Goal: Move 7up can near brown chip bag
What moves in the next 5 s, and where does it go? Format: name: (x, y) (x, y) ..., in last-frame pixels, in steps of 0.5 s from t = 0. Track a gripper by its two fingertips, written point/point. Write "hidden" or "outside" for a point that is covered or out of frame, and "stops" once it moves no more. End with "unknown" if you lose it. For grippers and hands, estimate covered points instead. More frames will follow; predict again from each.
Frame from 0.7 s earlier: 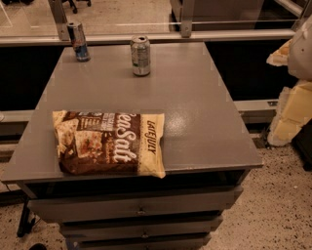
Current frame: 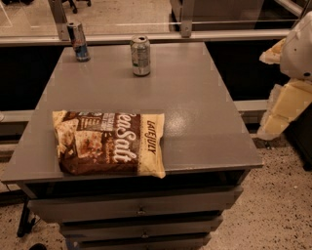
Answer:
silver-green 7up can: (141, 56) (141, 56) (141, 56) (141, 56) (141, 56) (141, 56) (141, 56) (141, 56) (139, 56) (137, 58) (140, 62)
robot gripper with yellow fingers: (261, 135)/(261, 59) (223, 123)/(231, 57) (185, 110)/(202, 55) (157, 100)/(181, 52) (152, 95)/(177, 49) (144, 89)/(171, 46) (131, 80)/(158, 43) (123, 73)/(148, 41) (124, 66)/(141, 45) (127, 64)/(138, 49) (130, 68)/(141, 52)

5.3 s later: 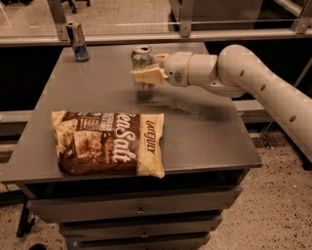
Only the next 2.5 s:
silver-green 7up can: (143, 68) (153, 80) (159, 91) (155, 95) (152, 98) (150, 99)
robot gripper with yellow fingers: (133, 75)/(144, 58) (142, 87)/(154, 69) (148, 98)/(160, 79) (145, 102)/(157, 83) (143, 109)/(155, 83) (142, 114)/(155, 82)

